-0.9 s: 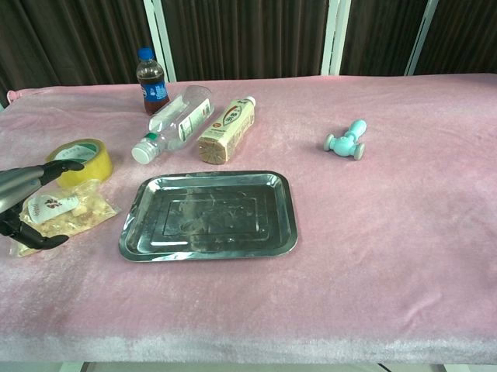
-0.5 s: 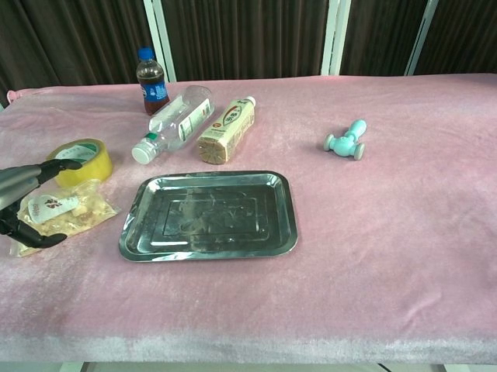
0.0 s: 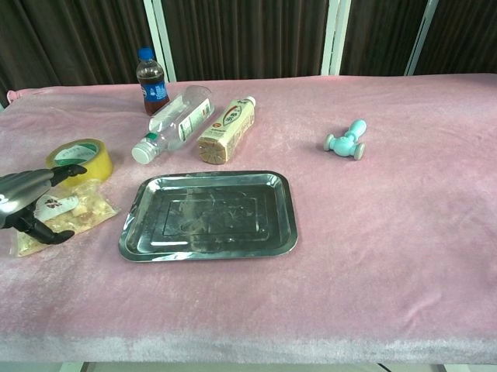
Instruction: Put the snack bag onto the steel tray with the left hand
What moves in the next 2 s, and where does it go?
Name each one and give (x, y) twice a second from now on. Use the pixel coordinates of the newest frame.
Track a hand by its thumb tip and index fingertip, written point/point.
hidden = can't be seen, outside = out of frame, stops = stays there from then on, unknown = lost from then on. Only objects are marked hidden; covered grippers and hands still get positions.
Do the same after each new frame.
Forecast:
clear bag of yellow snacks: (65, 216) (80, 188) (123, 160) (186, 180) (203, 210)
five-fingered robot hand: (73, 233)/(85, 170) (89, 190)/(99, 154) (132, 152)/(140, 122) (182, 169)/(188, 108) (164, 193)/(173, 115)

